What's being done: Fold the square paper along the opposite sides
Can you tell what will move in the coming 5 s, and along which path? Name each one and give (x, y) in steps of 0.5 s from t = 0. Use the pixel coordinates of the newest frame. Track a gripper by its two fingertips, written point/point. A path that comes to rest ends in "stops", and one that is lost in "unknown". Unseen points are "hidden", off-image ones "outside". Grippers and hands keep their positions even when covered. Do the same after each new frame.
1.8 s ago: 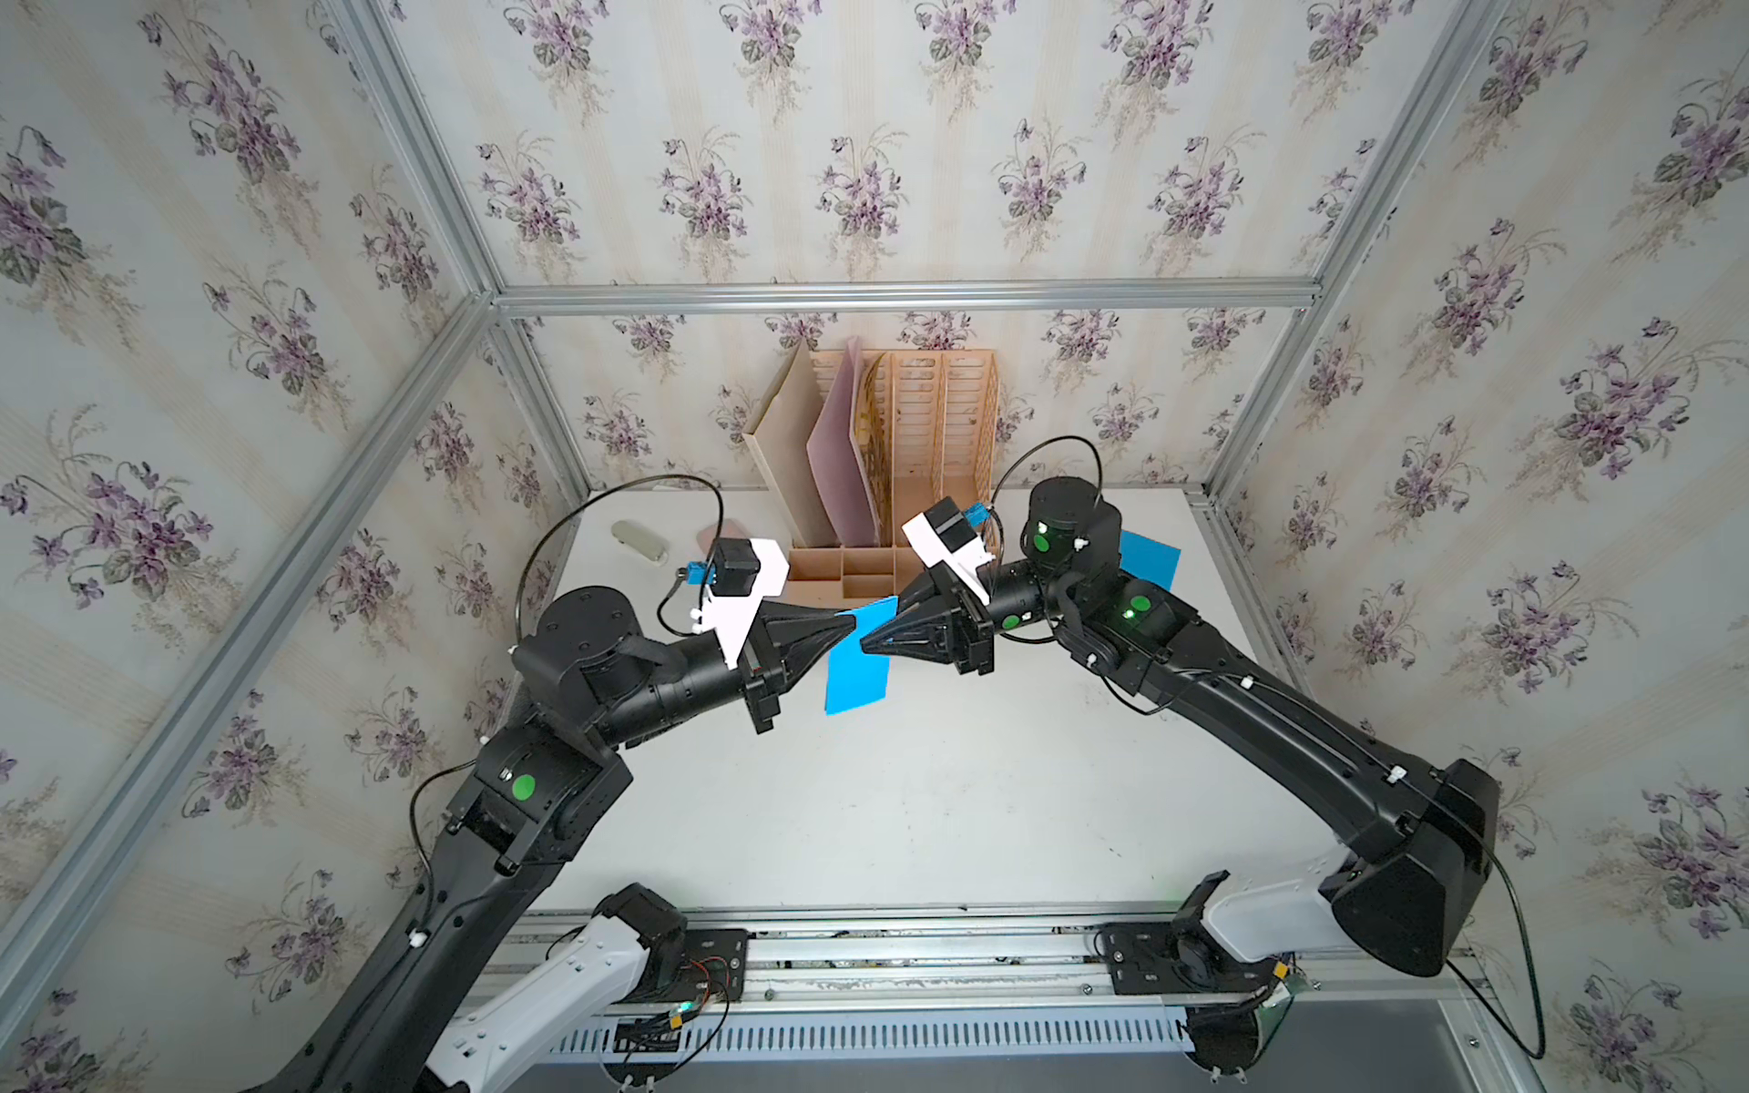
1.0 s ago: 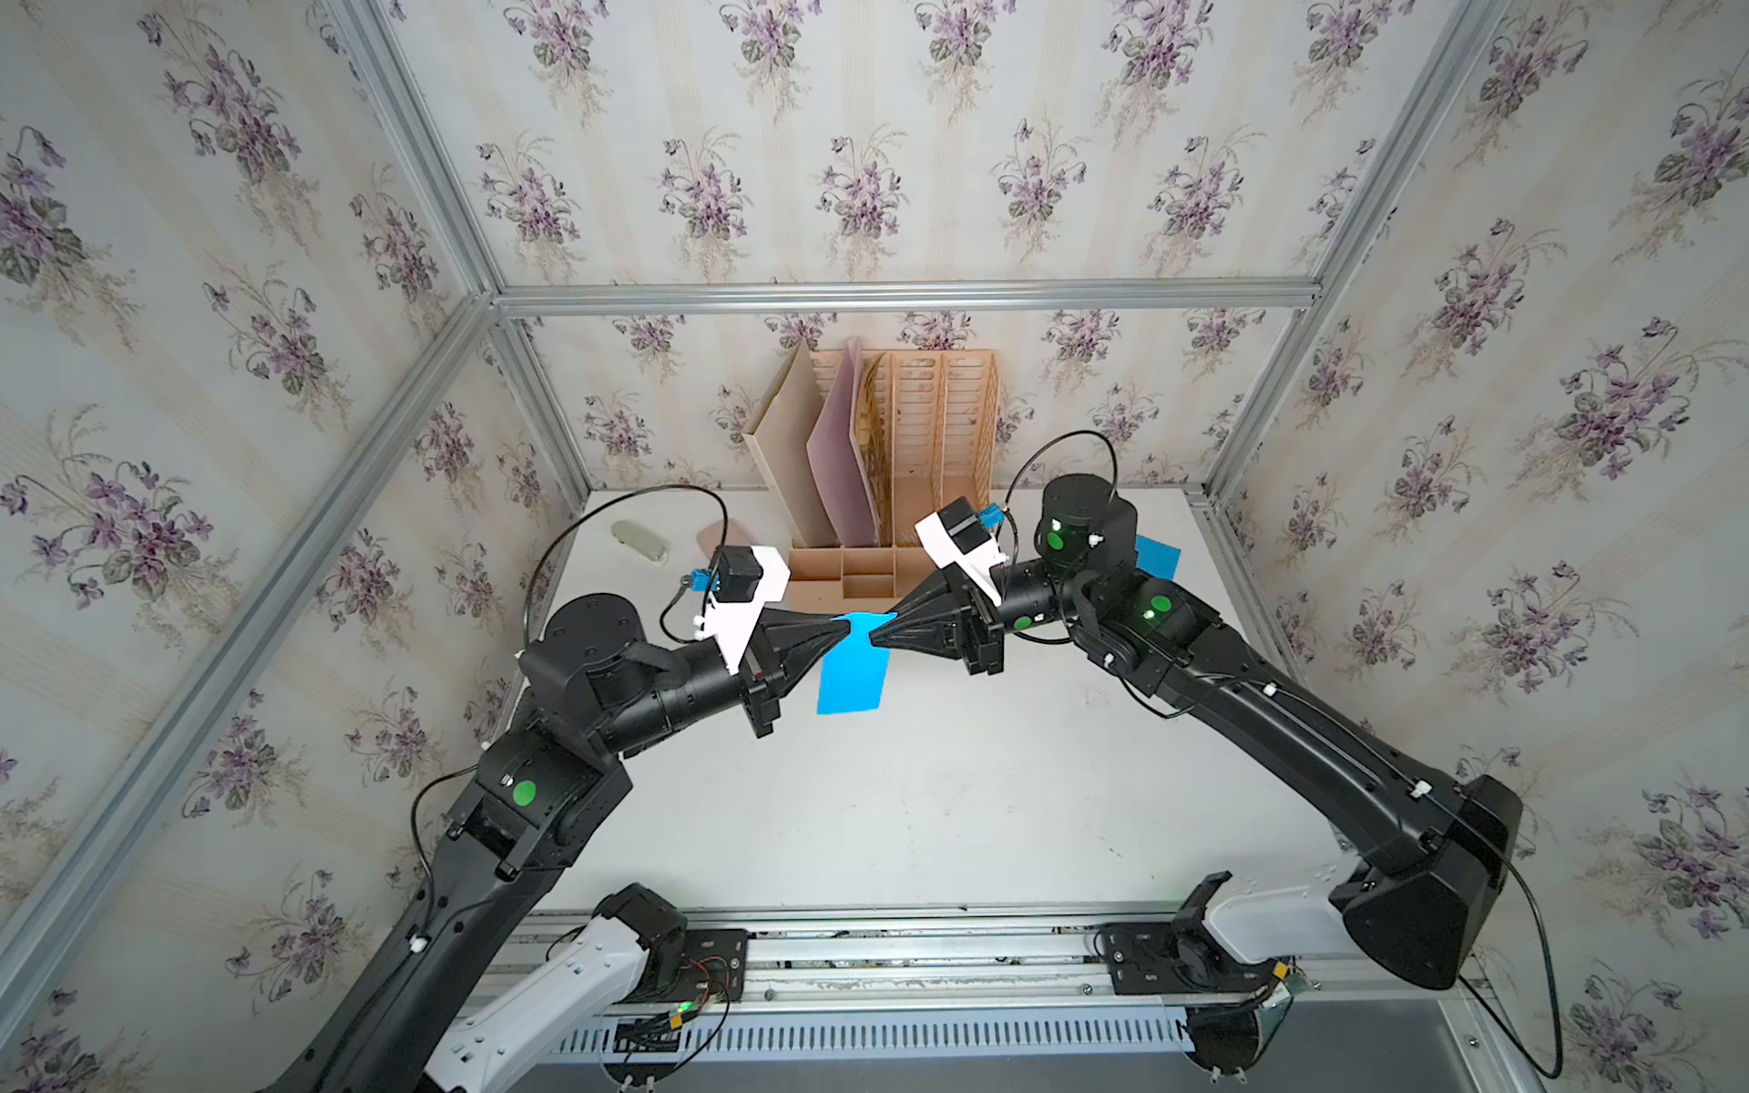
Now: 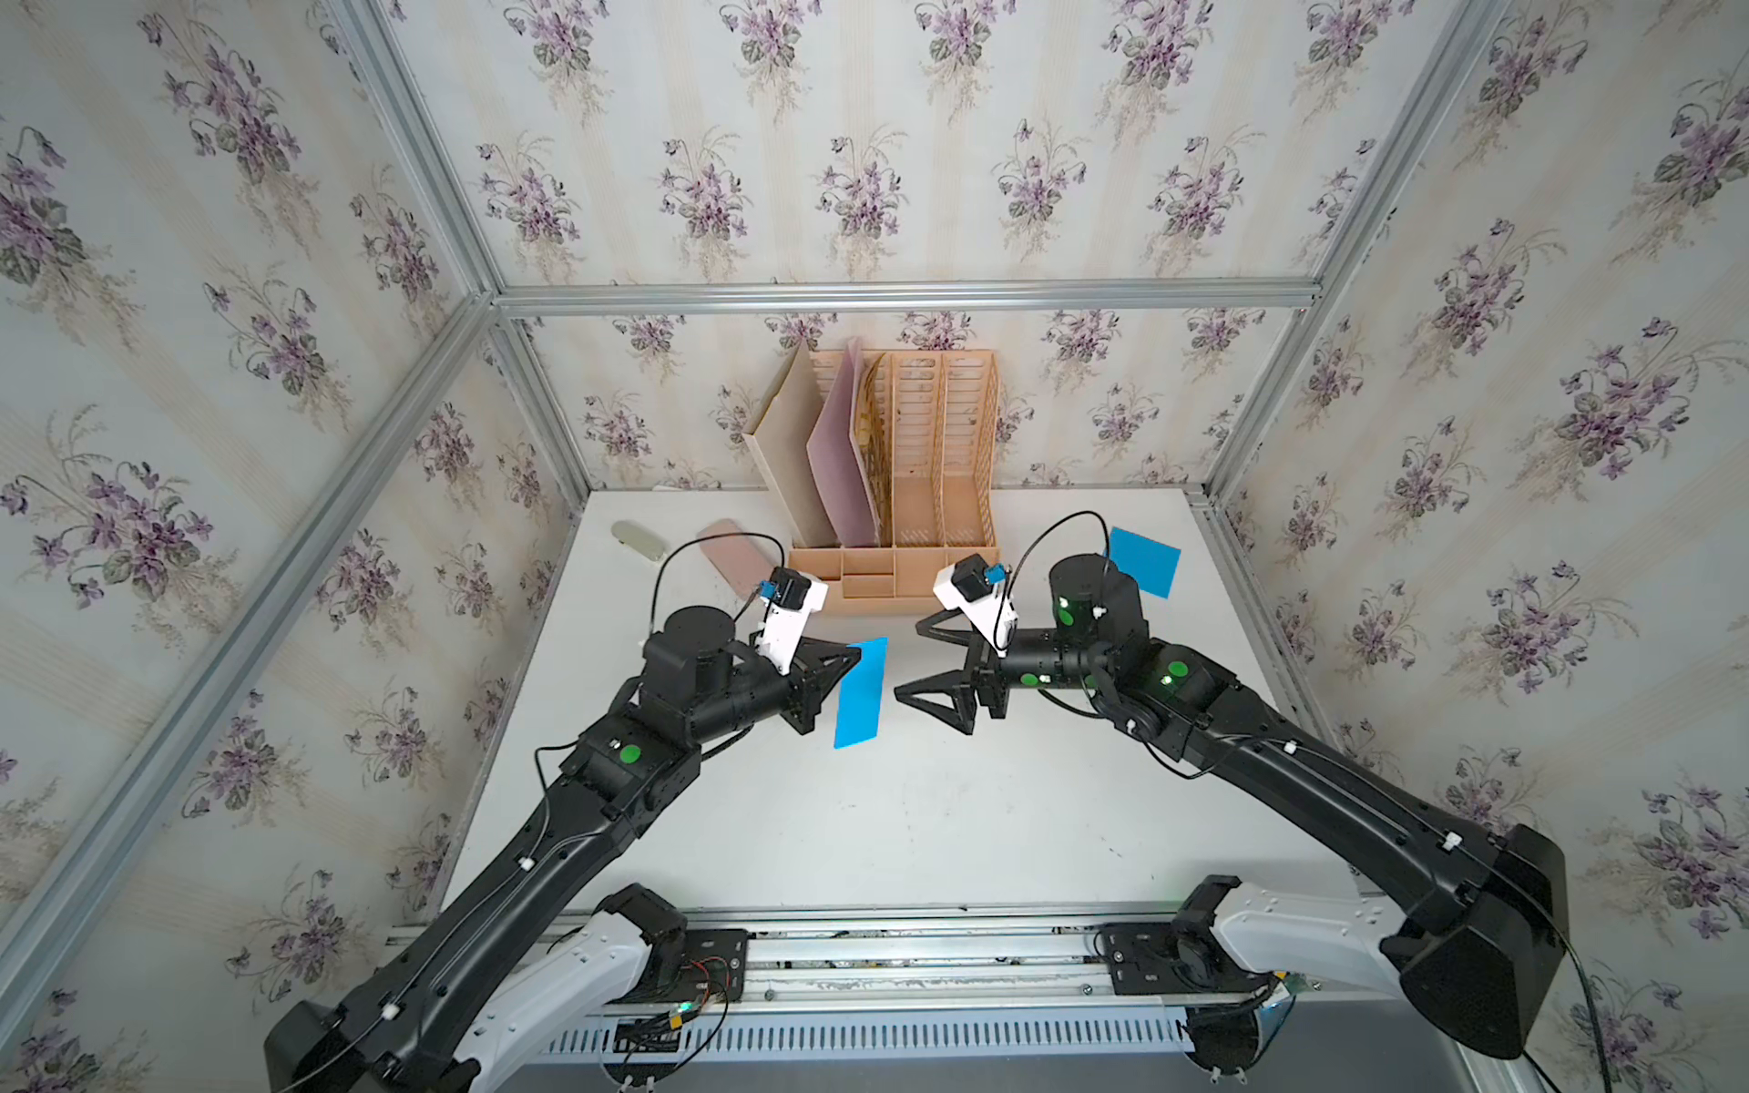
blue paper sheet: (861, 691) (850, 738) stops
blue paper sheet: (1140, 560) (1140, 560) (1140, 560) (1140, 560) (1140, 560) (1140, 560) (1140, 560) (1140, 560) (1115, 614) (1062, 661) (998, 702)
robot's left gripper: (858, 653)/(860, 654) (846, 701)/(847, 702) (846, 713)/(847, 713) (827, 703)/(852, 704) (803, 694)/(841, 695) (874, 640)/(918, 655) (947, 671)/(994, 700) (946, 657)/(995, 688) (883, 649)/(940, 679) (824, 665)/(889, 691) (808, 681)/(876, 703)
robot's right gripper: (897, 691)/(918, 629) (911, 734)/(944, 689) (890, 761)/(925, 720) (887, 769)/(920, 727) (883, 760)/(919, 717) (1056, 584)/(1056, 584) (1138, 556)/(1139, 557) (1142, 565)/(1143, 565) (1129, 633)/(1130, 633) (1065, 668)/(1067, 668) (995, 720)/(996, 720)

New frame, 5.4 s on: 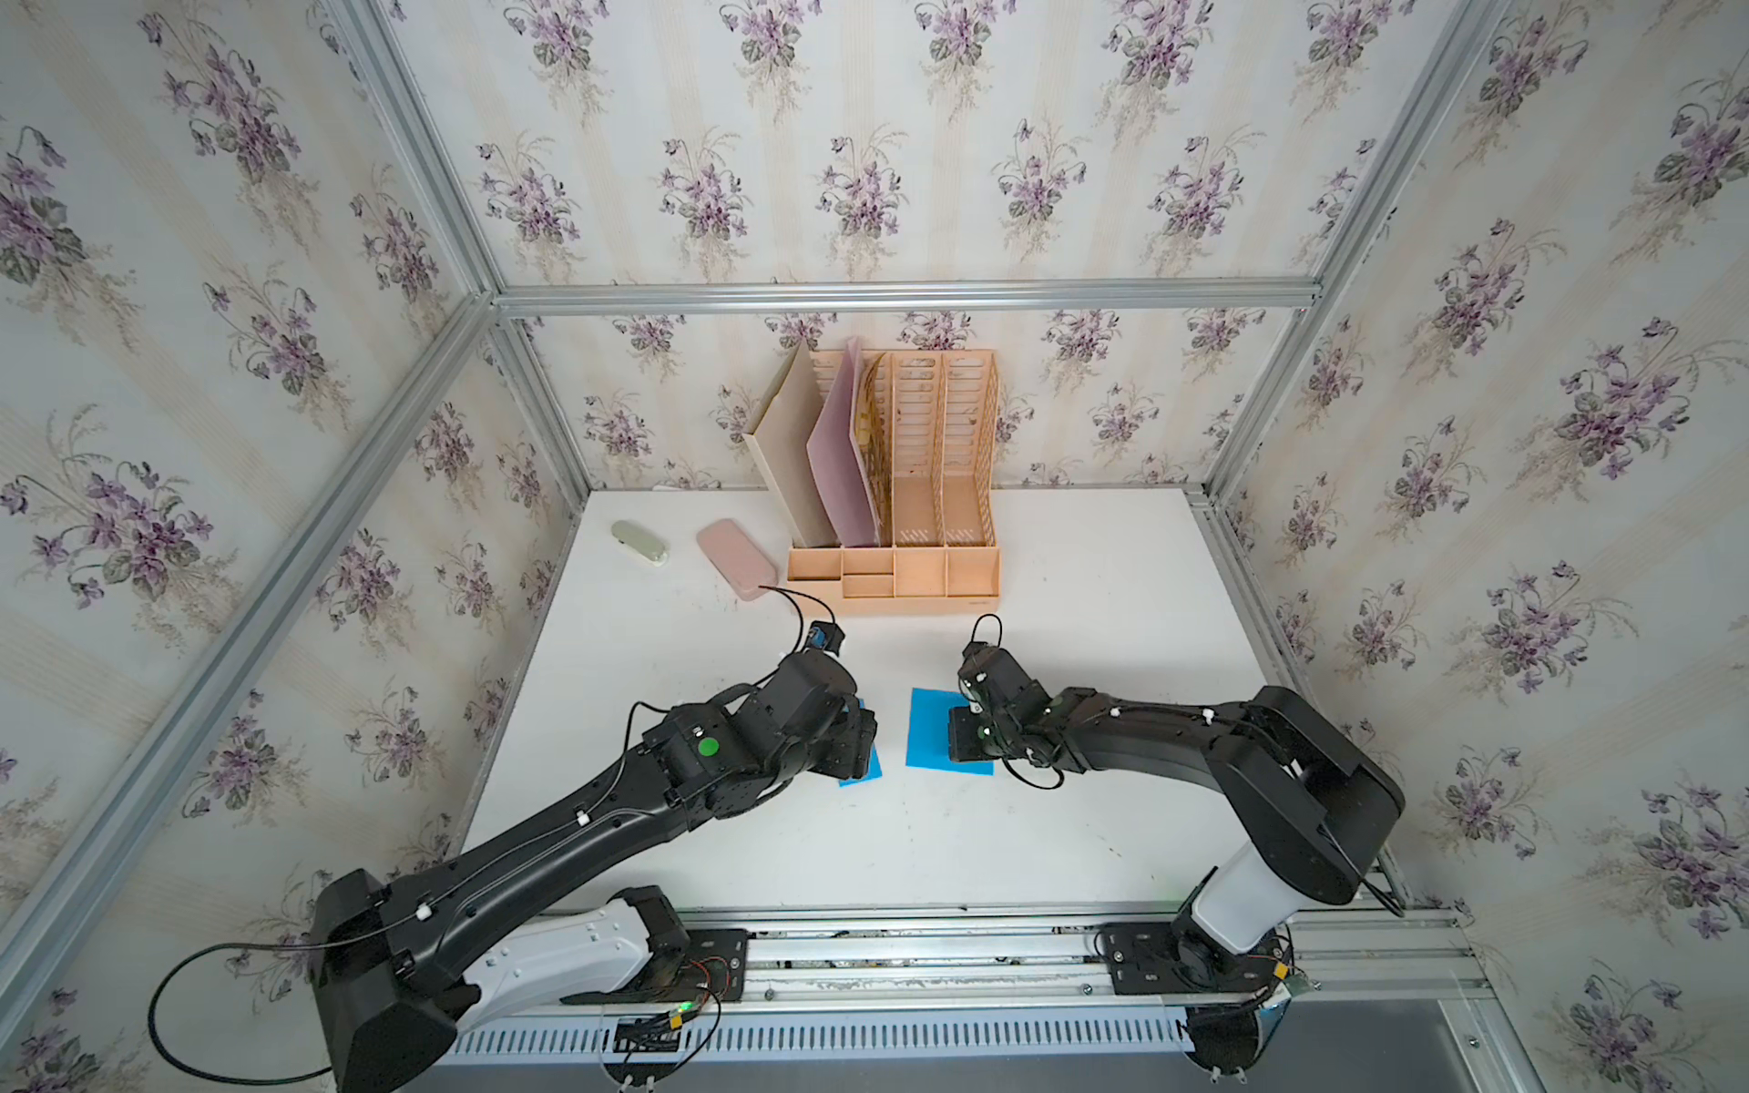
blue paper sheet: (951, 732) (959, 748) (962, 754) (962, 754) (962, 754) (962, 753) (962, 750) (960, 747) (957, 746) (954, 749) (943, 697)
robot's left gripper: (820, 717)/(874, 728) (881, 715)/(884, 716) (928, 746)/(931, 746) (933, 748)/(935, 748) (927, 756)/(930, 756) (930, 757)/(932, 757) (933, 756)/(935, 756) (936, 753)/(938, 753) (934, 748)/(937, 748) (942, 689)/(944, 690) (838, 596)/(880, 609)
robot's right gripper: (955, 740)/(956, 740) (959, 732)/(986, 731) (978, 737)/(1016, 740) (971, 742)/(1008, 746) (973, 750)/(1011, 755) (966, 746)/(1003, 751) (960, 744)/(997, 749) (953, 744)/(986, 749) (956, 747)/(977, 750) (956, 747)/(974, 749) (941, 692)/(957, 690)

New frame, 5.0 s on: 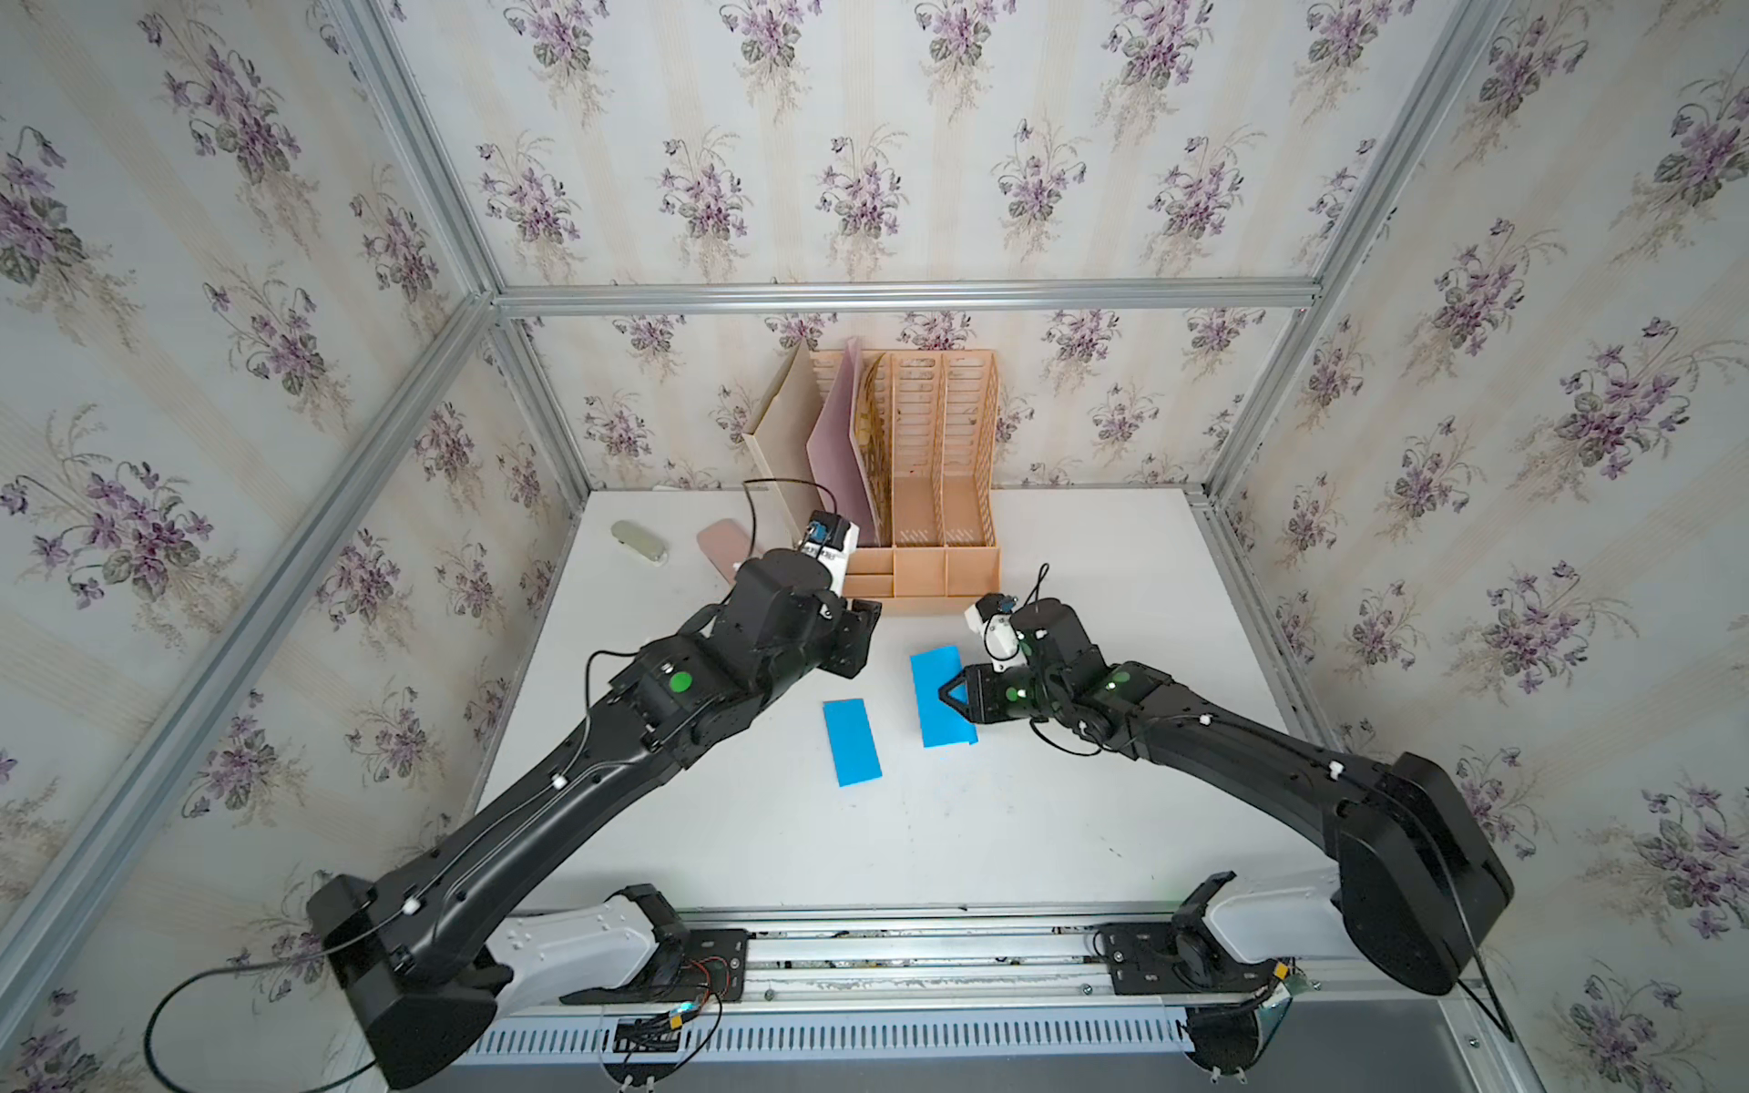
blue paper sheet: (943, 697) (925, 629) (913, 631) (911, 633) (901, 616) (891, 604) (888, 599) (888, 596) (884, 593) (905, 595) (920, 608)
robot's left gripper: (838, 596)/(880, 609) (815, 581)/(867, 620) (824, 563)/(873, 608) (837, 553)/(872, 595) (838, 566)/(870, 610) (852, 568)/(869, 595) (857, 565)/(868, 583) (862, 571)/(865, 577) (863, 573)/(864, 575) (863, 579)/(864, 580) (883, 601)/(884, 604)
robot's right gripper: (941, 692)/(957, 691) (928, 626)/(938, 615) (922, 634)/(924, 616) (924, 644)/(922, 625) (911, 612)/(911, 594) (901, 602)/(899, 586) (900, 598)/(896, 584) (898, 598)/(894, 584) (900, 609)/(892, 573) (966, 556)/(991, 520) (970, 574)/(982, 540)

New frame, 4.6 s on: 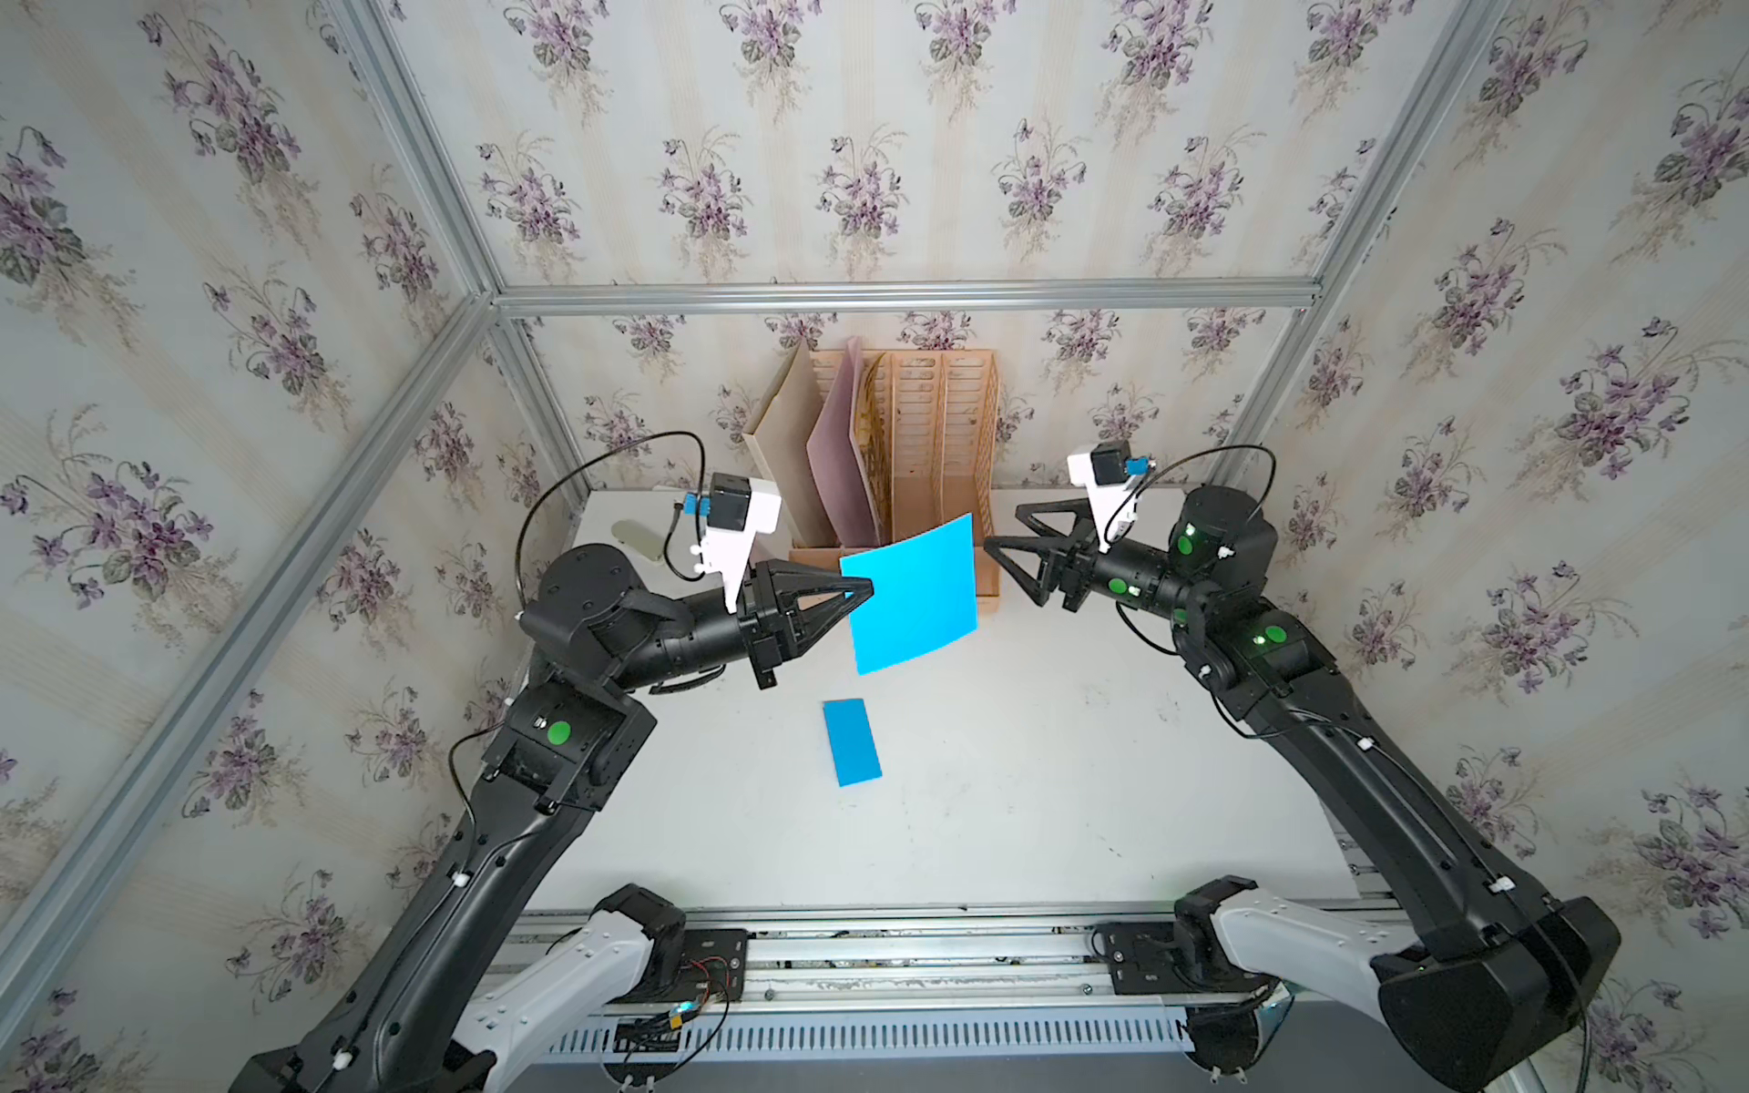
blue paper sheet: (910, 596) (923, 611) (925, 615) (919, 615) (901, 620) stops
robot's right gripper: (985, 543)/(1015, 513) (976, 585)/(980, 546) (986, 620)/(976, 573) (966, 638)/(951, 590) (920, 655)/(903, 606) (896, 648)/(883, 609) (892, 646)/(883, 617) stops

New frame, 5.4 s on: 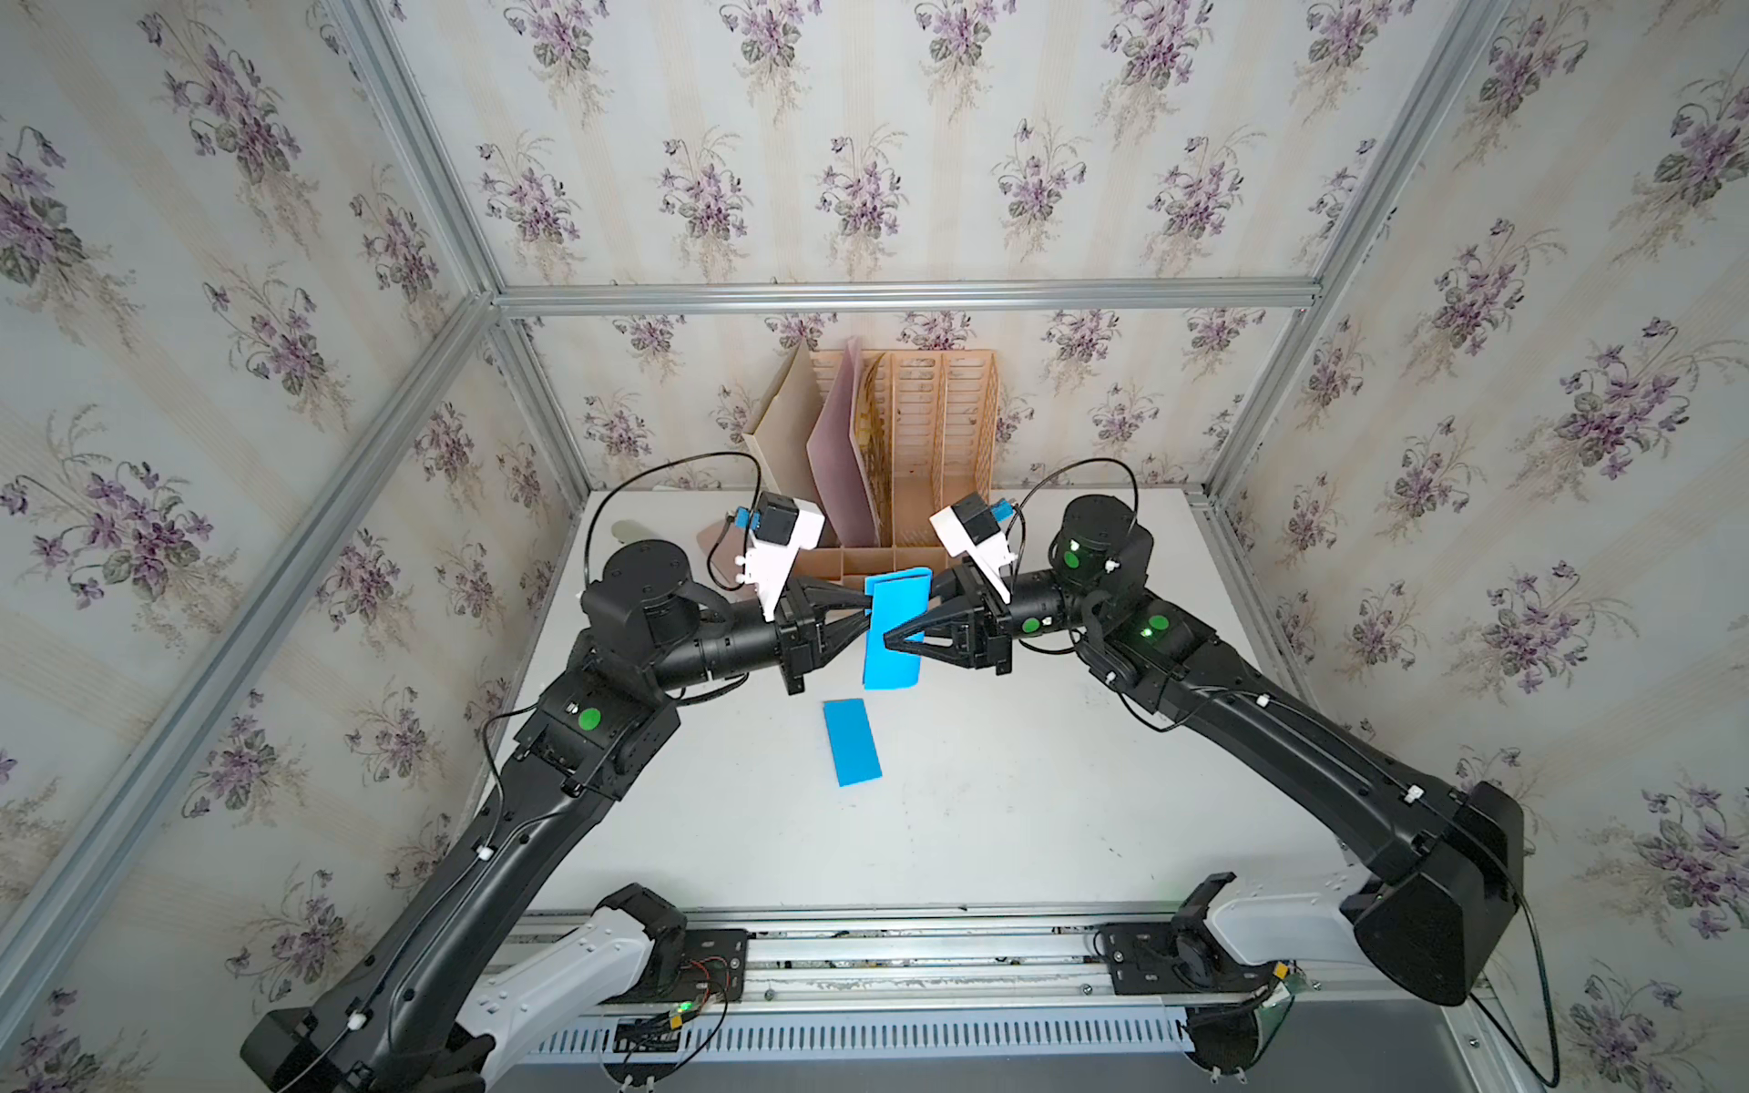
robot's left gripper: (888, 603)/(889, 605) (888, 603)/(889, 605) (888, 603)/(889, 605) (888, 602)/(889, 604) (888, 602)/(889, 604) (817, 541)/(857, 565) (826, 606)/(863, 649) (852, 614)/(878, 661) (862, 609)/(880, 642) (868, 613)/(878, 634) (873, 622)/(875, 627)

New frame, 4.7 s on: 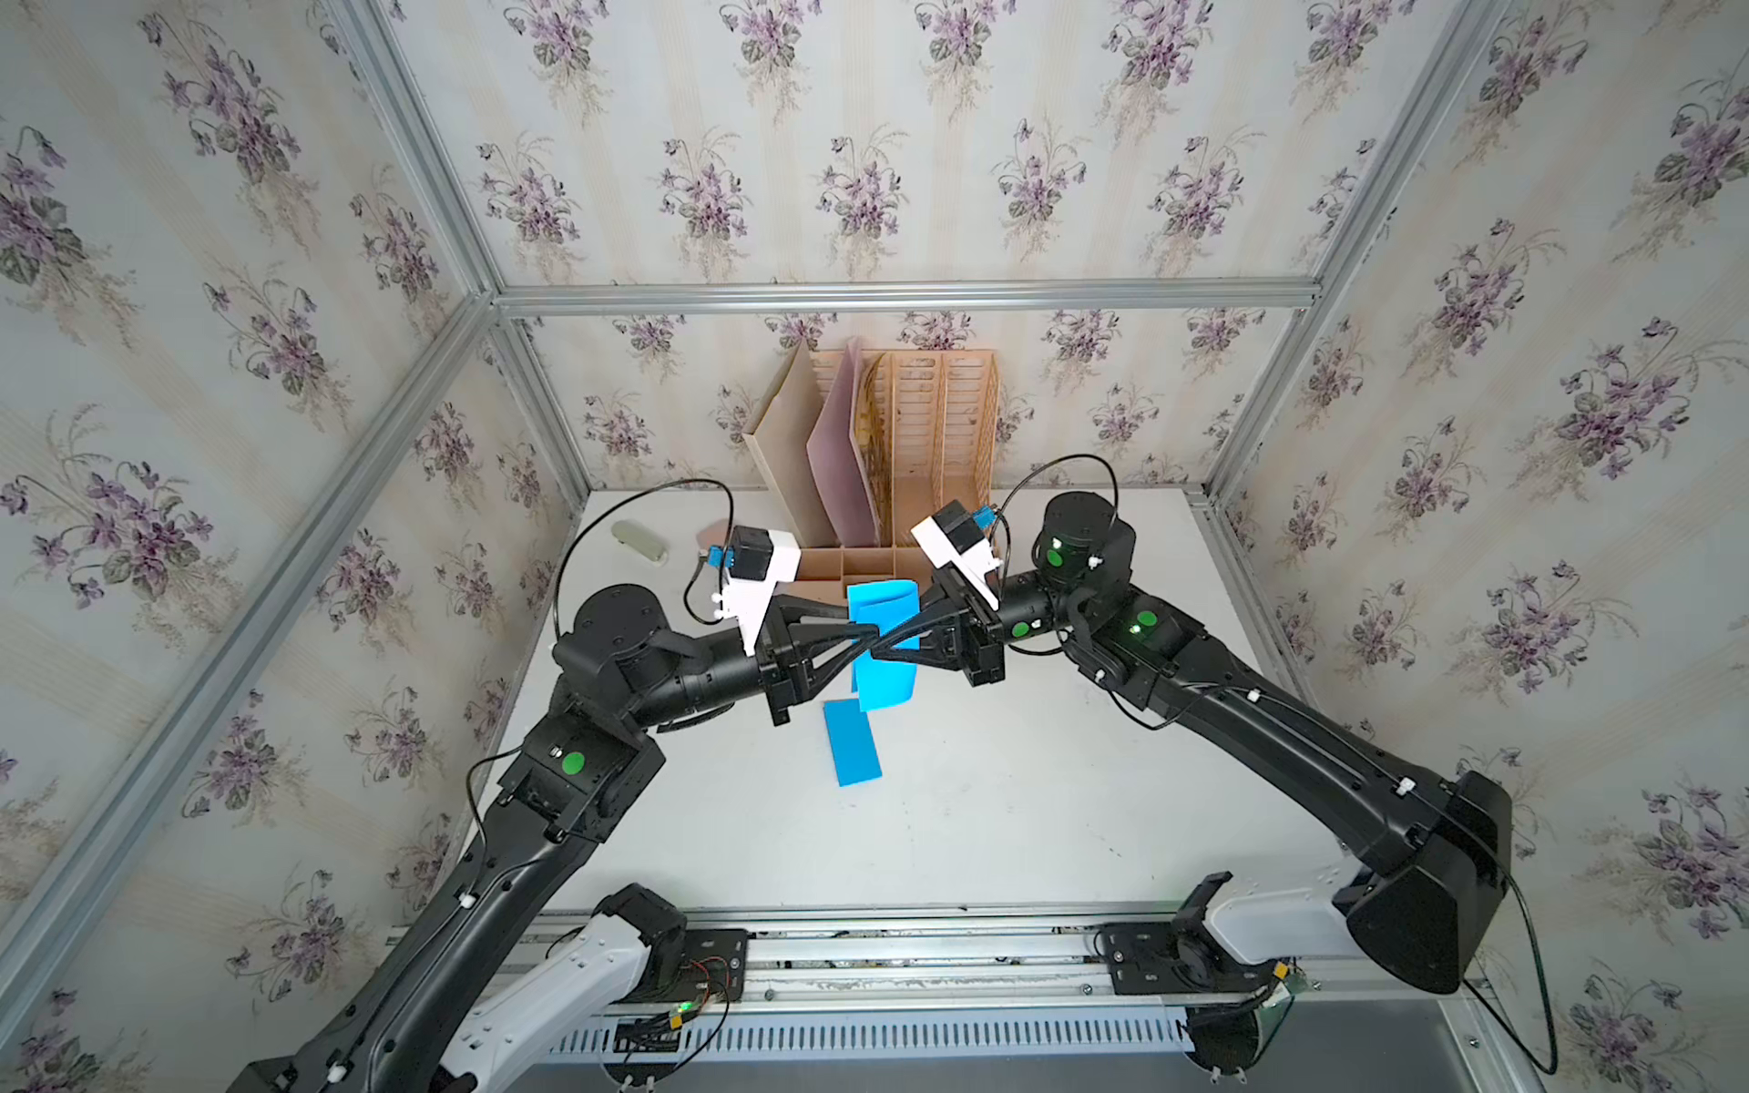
blue paper sheet: (883, 645) (883, 648) (881, 654) (882, 662) (885, 665) (888, 668) stops

